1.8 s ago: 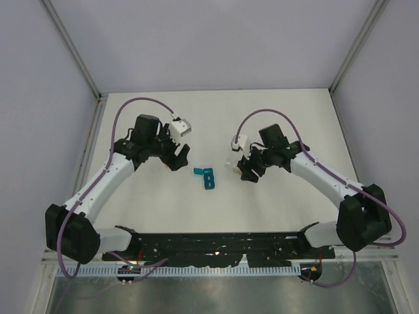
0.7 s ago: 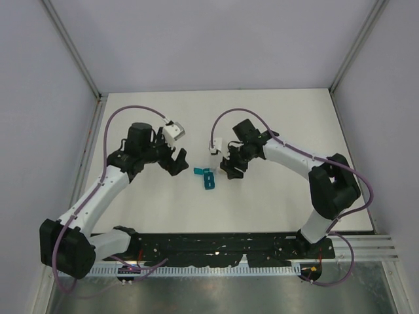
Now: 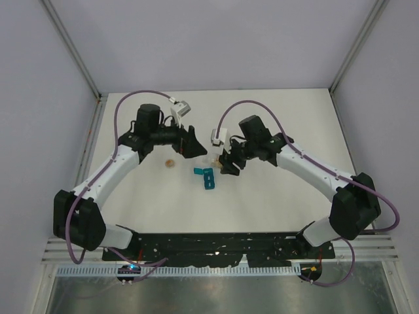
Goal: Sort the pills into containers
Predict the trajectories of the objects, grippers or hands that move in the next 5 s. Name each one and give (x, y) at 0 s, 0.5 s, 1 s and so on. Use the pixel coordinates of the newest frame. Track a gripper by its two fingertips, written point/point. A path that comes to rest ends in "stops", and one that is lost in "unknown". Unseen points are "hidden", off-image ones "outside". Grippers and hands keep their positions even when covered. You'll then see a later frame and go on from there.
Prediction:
clear pill bottle: (215, 161) (216, 155) (217, 154) (219, 155) (221, 155) (223, 155) (222, 156) (221, 156) (226, 153) (233, 150) (244, 145)
robot's left gripper: (196, 142)/(207, 152) (208, 148)/(219, 153) (216, 150)/(222, 153) (220, 151)/(224, 154) (221, 156)/(223, 160) (221, 155)/(223, 158) (220, 155)/(222, 158) (219, 157)/(221, 160) (206, 150)/(213, 158) (194, 154)/(209, 166) (197, 161)/(214, 175)
robot's right gripper: (221, 172)/(224, 159) (221, 164)/(225, 151) (221, 162)/(225, 149) (223, 163)/(228, 149) (221, 166)/(227, 146) (222, 167)/(227, 149) (222, 166)/(226, 151) (221, 167)/(225, 153) (225, 168)/(229, 154) (236, 161)/(242, 148) (246, 156)/(254, 144)

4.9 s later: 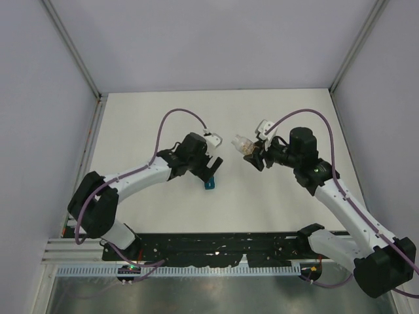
clear pill bottle: (244, 145) (248, 144) (250, 144) (250, 144) (249, 145) (248, 147) (241, 153) (230, 159) (219, 165) (216, 170) (213, 174)
robot's left gripper: (196, 161)/(213, 175) (202, 164)/(218, 178) (201, 166)/(216, 182) (198, 167)/(212, 184) (195, 168)/(207, 186) (193, 167)/(206, 186) (188, 164)/(202, 183) (173, 159)/(188, 175) stops
robot's right gripper: (245, 157)/(253, 145) (251, 155)/(259, 144) (251, 156)/(260, 144) (251, 156)/(259, 145) (250, 157)/(258, 146) (250, 158)/(257, 147) (242, 168)/(248, 157) (229, 169)/(233, 158) (226, 173)/(227, 161) (224, 176)/(224, 165) (221, 180)/(221, 168)

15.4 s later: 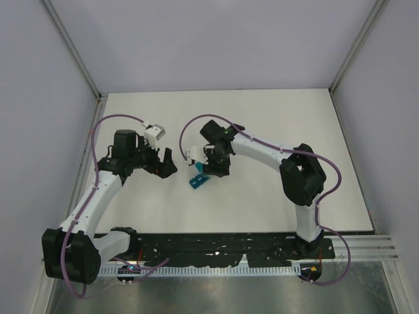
clear pill bottle: (208, 173) (208, 172) (209, 172) (209, 170) (209, 166) (209, 161) (214, 141) (217, 134) (215, 137) (211, 138) (210, 141)
robot's left gripper: (160, 160)/(177, 169) (160, 160)/(177, 169) (160, 160)/(177, 169) (160, 161)/(177, 169) (160, 161)/(177, 170) (163, 161)/(178, 171) (170, 153)/(182, 166) (177, 132)/(186, 149) (190, 127)/(196, 149) (198, 124)/(205, 142) (208, 124)/(212, 134)
robot's right gripper: (220, 176)/(218, 164) (220, 176)/(219, 164) (220, 177)/(219, 164) (218, 175)/(218, 162) (217, 174)/(218, 161) (215, 171)/(219, 157) (215, 151)/(220, 137) (218, 147)/(221, 131) (217, 152)/(216, 136) (214, 152)/(212, 138) (211, 155)/(210, 141)

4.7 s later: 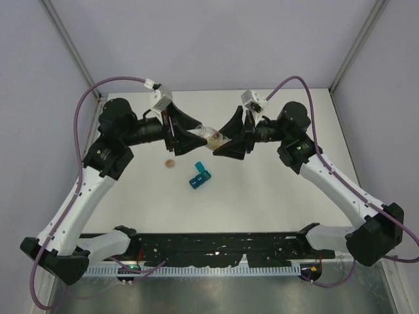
clear pill bottle: (211, 138) (209, 143) (209, 143) (209, 142) (211, 142) (213, 142) (214, 143) (219, 144) (226, 152) (229, 153) (230, 152)
robot's left gripper: (202, 125)/(208, 140) (207, 121)/(214, 138) (194, 124)/(204, 148) (197, 130)/(206, 150) (203, 138)/(207, 149) (207, 135)/(211, 145) (202, 130)/(209, 148) (175, 131)/(190, 148) (161, 146)/(178, 157) (161, 148)/(177, 155) (162, 157)/(177, 162)
robot's right gripper: (213, 152)/(211, 138) (211, 155)/(210, 142) (211, 156)/(210, 143) (213, 157)/(212, 143) (213, 157)/(212, 143) (213, 157)/(212, 143) (212, 159)/(212, 145) (218, 159)/(220, 145) (226, 166)/(228, 151) (229, 167)/(232, 153) (230, 165)/(233, 152)

